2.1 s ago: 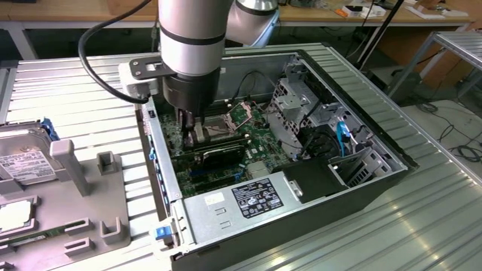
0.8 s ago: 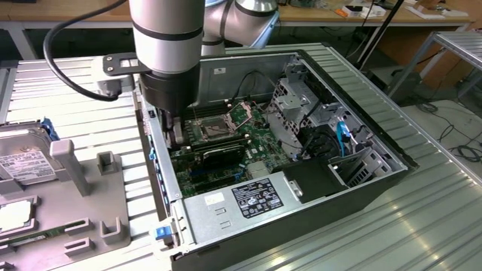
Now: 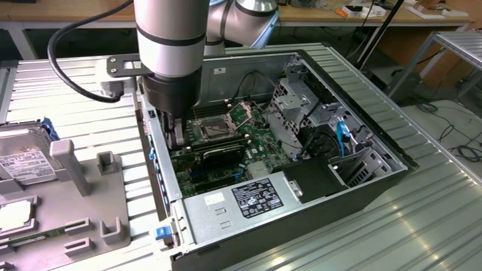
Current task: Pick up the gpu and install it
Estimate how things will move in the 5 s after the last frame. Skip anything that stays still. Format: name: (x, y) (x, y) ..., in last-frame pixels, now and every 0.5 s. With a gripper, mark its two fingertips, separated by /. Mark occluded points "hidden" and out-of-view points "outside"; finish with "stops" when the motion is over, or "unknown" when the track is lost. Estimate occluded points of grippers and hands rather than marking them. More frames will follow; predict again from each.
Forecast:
gripper: (172, 148)/(172, 148) (181, 145)/(181, 145) (179, 142)/(179, 143) (174, 141)/(175, 141) (172, 138)/(172, 138) (171, 140)/(171, 141) (170, 140)/(170, 140) (171, 142)/(171, 142) (172, 143)/(172, 143) (178, 144)/(179, 144) (180, 148)/(180, 148)

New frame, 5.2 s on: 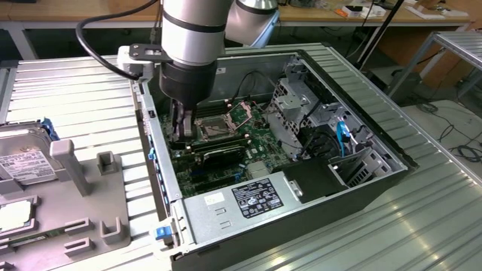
gripper: (179, 148)/(179, 148) (176, 150)/(176, 150) (173, 150)/(173, 150) (172, 149)/(172, 149) (172, 150)/(172, 150) (173, 150)/(173, 150) (172, 149)/(172, 150) (173, 151)/(173, 151) (173, 151)/(173, 151) (172, 146)/(172, 146) (190, 140)/(190, 140)

